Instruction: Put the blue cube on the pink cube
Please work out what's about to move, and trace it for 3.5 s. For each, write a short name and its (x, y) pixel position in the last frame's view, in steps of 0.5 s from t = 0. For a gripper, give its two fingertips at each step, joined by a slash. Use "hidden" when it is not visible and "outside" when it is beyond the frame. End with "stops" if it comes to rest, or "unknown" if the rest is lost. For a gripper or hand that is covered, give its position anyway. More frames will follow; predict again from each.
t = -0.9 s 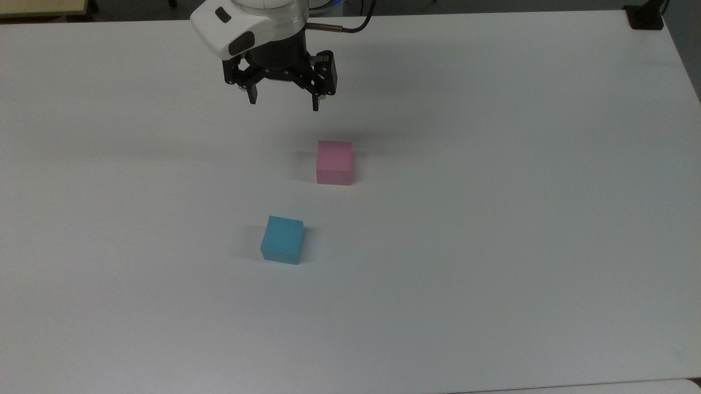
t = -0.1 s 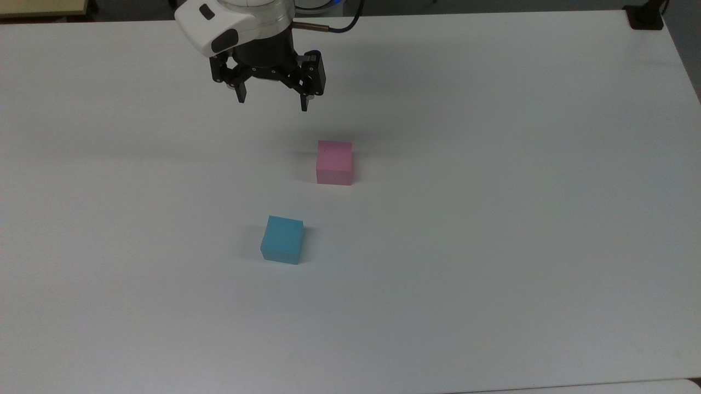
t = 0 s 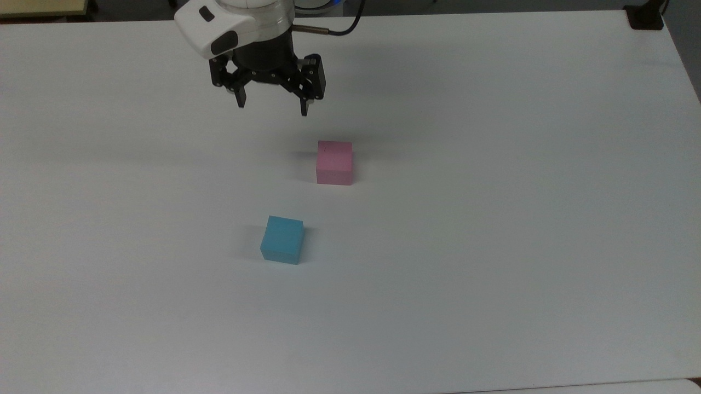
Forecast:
blue cube: (283, 240) (283, 240) (283, 239) (288, 223) (300, 193) (331, 141) (338, 142) (338, 142)
gripper: (245, 105)/(301, 112) (256, 190)/(307, 195) (263, 229)/(312, 234) (274, 240)/(305, 245) (288, 186)/(320, 190) (316, 137)/(348, 139) (318, 136)/(360, 139) (292, 112)/(344, 120)

